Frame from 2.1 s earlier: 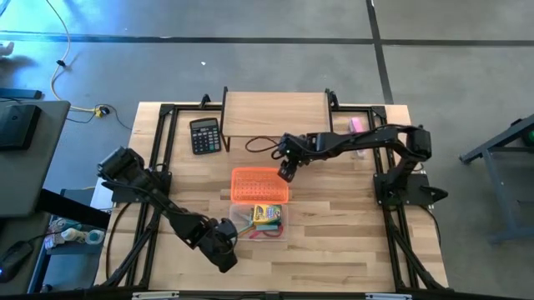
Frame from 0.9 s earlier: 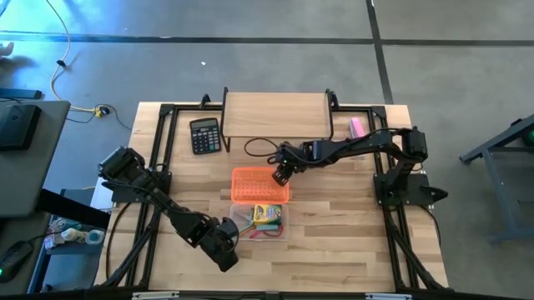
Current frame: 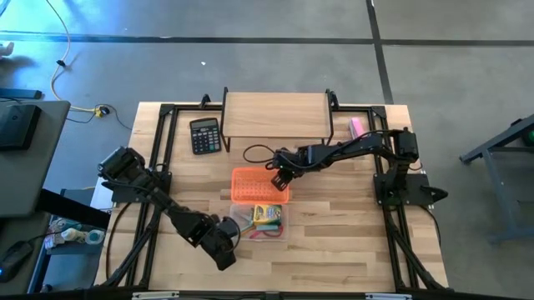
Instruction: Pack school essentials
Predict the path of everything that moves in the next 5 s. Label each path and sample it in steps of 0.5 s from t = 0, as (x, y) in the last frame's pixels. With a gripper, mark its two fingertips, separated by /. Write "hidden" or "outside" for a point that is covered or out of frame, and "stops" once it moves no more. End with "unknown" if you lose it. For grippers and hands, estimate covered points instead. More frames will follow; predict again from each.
clear pencil box with orange lid: (259, 204) (260, 204) (259, 206) (259, 207) (259, 208) (259, 209) (260, 208) (262, 206) (265, 199) (267, 194) (268, 194)
robot's left gripper: (229, 244)/(231, 250) (231, 240)/(234, 245) (231, 240)/(234, 246) (231, 241)/(234, 246) (231, 241)/(234, 246) (231, 239)/(234, 244) (231, 237)/(235, 242) (235, 233)/(239, 237) (240, 224)/(244, 227) (242, 217)/(247, 220) (243, 215)/(248, 218)
robot's right gripper: (281, 175)/(284, 171) (283, 176)/(286, 174) (282, 177)/(284, 174) (282, 178)/(284, 175) (282, 180)/(284, 176) (282, 185)/(284, 181) (283, 184)/(285, 181) (285, 181)/(286, 177) (289, 179)/(290, 174) stops

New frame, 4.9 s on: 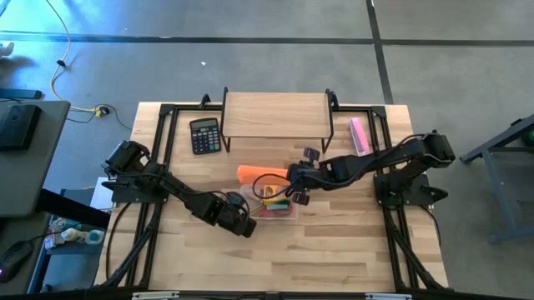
clear pencil box with orange lid: (268, 193) (269, 195) (270, 197) (270, 198) (271, 196) (273, 194) (276, 192) stops
robot's left gripper: (243, 215)/(248, 218) (243, 215)/(248, 218) (243, 215)/(248, 217) (243, 215)/(248, 218) (247, 214)/(252, 216) (249, 211)/(254, 212) (256, 209)/(260, 210) (255, 210)/(260, 211) (254, 218)/(258, 220) (255, 214)/(258, 219) (258, 193)/(260, 198)
robot's right gripper: (291, 181)/(292, 175) (293, 184)/(295, 178) (293, 191)/(295, 182) (294, 194)/(296, 186) (294, 194)/(295, 183) (299, 196)/(299, 185) (299, 196)/(299, 185) (300, 204)/(301, 193) (300, 206)/(302, 195) (289, 206)/(294, 197) (290, 202)/(292, 199)

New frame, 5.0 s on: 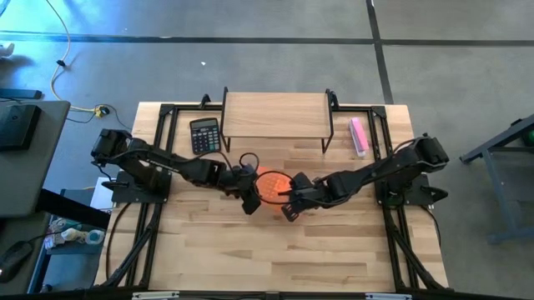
robot's left gripper: (258, 193)/(260, 198) (251, 188)/(254, 193) (252, 193)/(254, 197) (248, 205)/(250, 210) (247, 206)/(250, 211) (250, 199)/(251, 204) (236, 183)/(236, 190) (224, 195)/(224, 196) (216, 192)/(216, 192) (209, 188)/(209, 188) (208, 183)/(208, 183)
robot's right gripper: (290, 202)/(292, 199) (291, 203)/(291, 203) (295, 204)/(295, 204) (296, 201)/(296, 201) (297, 201)/(297, 201) (291, 197)/(291, 197) (279, 188)/(279, 188) (276, 186)/(276, 186) (279, 181)/(279, 181) (300, 155)/(300, 155) (335, 133)/(335, 133)

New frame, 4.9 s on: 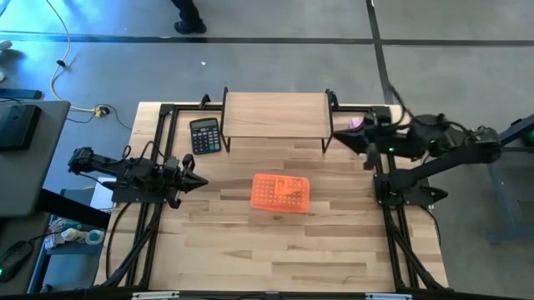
robot's right gripper: (329, 135)/(329, 135) (337, 141)/(337, 141) (349, 147)/(349, 147) (347, 154)/(347, 154) (338, 164)/(338, 164) stops

